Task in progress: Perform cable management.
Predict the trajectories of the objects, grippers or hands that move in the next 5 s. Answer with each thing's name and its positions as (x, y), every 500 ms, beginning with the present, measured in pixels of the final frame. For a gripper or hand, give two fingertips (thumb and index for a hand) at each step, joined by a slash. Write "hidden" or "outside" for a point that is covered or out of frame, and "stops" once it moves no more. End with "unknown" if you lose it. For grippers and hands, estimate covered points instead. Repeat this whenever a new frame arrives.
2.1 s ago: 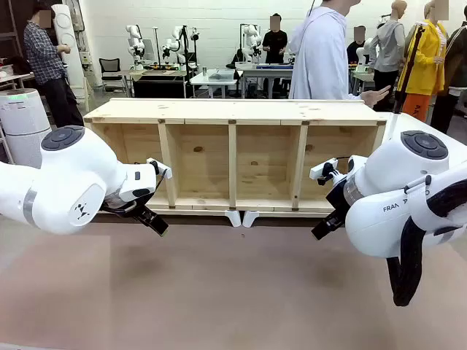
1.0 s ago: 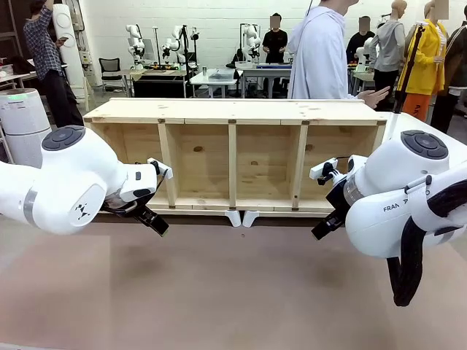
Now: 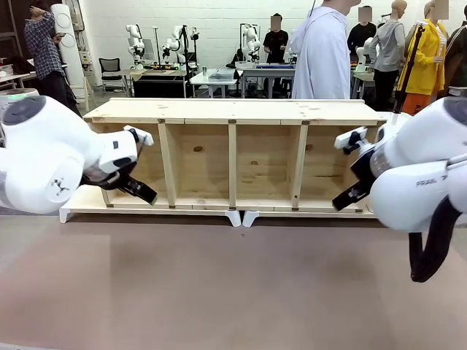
black power cable with plug: hidden hidden hidden hidden hidden (135, 71) hidden hidden hidden hidden (178, 217)
robot's left gripper: (154, 202)/(130, 190) (126, 174)/(98, 164) (80, 142)/(47, 132) (74, 141)/(42, 130) stops
robot's right gripper: (362, 194)/(335, 208) (401, 157)/(368, 170) (427, 139)/(389, 153) (434, 140)/(393, 154) stops

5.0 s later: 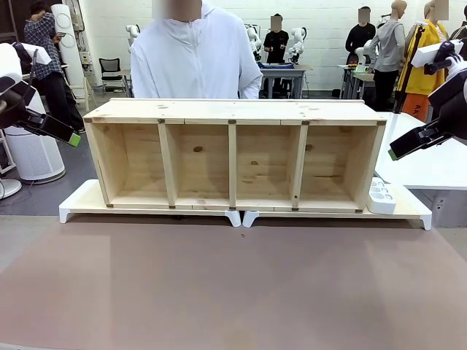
black power cable with plug: (178, 217) (175, 229) (173, 247) (172, 255) stops
robot's right gripper: (434, 140)/(393, 154) (434, 140)/(393, 154) (434, 140)/(393, 154) (434, 140)/(393, 154) (434, 140)/(393, 154) (434, 140)/(393, 154) (433, 141)/(393, 156) (376, 136)/(345, 156) (309, 145)/(277, 158) (259, 167)/(221, 177) (226, 183)/(188, 190)

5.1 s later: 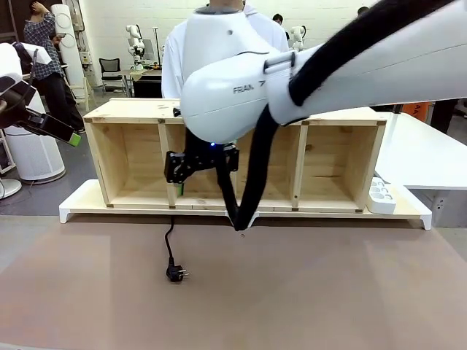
robot's right gripper: (219, 186)/(181, 192) (192, 198)/(155, 202) (187, 224)/(150, 228) (185, 230)/(148, 234) (184, 233)/(148, 238) (184, 233)/(148, 238) (184, 234)/(148, 238) (182, 241)/(145, 245) (188, 245)/(153, 250) (188, 250)/(155, 257) (191, 257)/(158, 263)

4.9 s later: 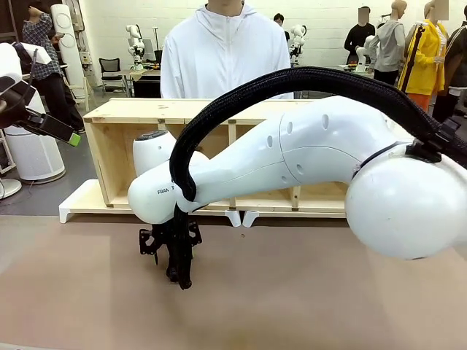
black power cable with plug: (171, 257) (171, 257) (172, 257) (172, 258) (172, 258) (172, 258) (172, 258) (174, 268) (188, 281) (204, 291) (206, 292)
robot's right gripper: (190, 256)/(157, 262) (186, 260)/(164, 263) (176, 264)/(171, 265) (175, 266)/(170, 267) (174, 267)/(170, 268) (174, 267)/(170, 268) (174, 267)/(169, 268) (177, 286)/(171, 287) (199, 307)/(193, 308) (220, 324)/(214, 324) (218, 324)/(212, 324)

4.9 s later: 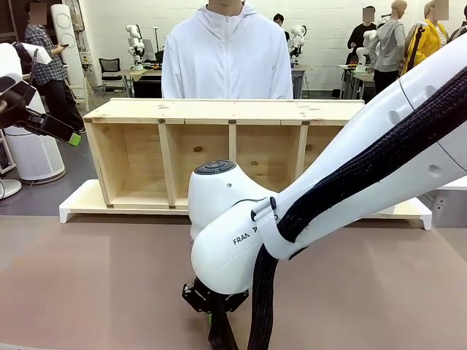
black power cable with plug: (204, 291) (212, 298) (249, 292) (276, 254) (311, 247) (327, 244) (337, 243) (353, 236) (359, 212) (355, 198) (349, 186)
robot's right gripper: (218, 324)/(212, 324) (226, 339)/(220, 339) (267, 348)/(260, 346) (302, 295)/(296, 293) (366, 287)/(360, 285) (395, 279)/(388, 278) (396, 280)/(389, 279) (435, 265)/(428, 265) (430, 223)/(424, 223) (433, 203)/(427, 202) (427, 181)/(421, 181)

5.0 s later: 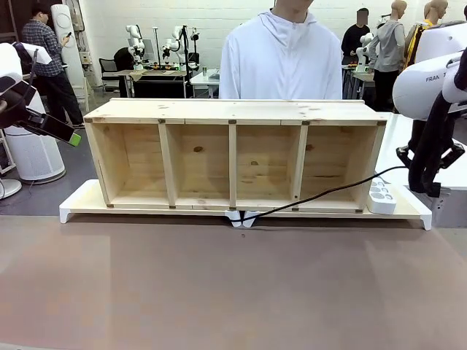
hand on the right: outside outside outside outside outside (384, 149)/(383, 157) (385, 155)/(388, 166) (391, 147)/(385, 159) (392, 146)/(384, 157) (392, 152)/(384, 161) (392, 157)/(385, 166)
robot's right gripper: (427, 181)/(421, 181) (419, 171)/(413, 171) (417, 162)/(412, 162) (413, 157)/(408, 157) (413, 157)/(408, 157) (412, 152)/(407, 152) (412, 154)/(407, 154) (412, 154)/(407, 154) (418, 154)/(403, 154) (426, 150)/(396, 151) (425, 150)/(397, 151)

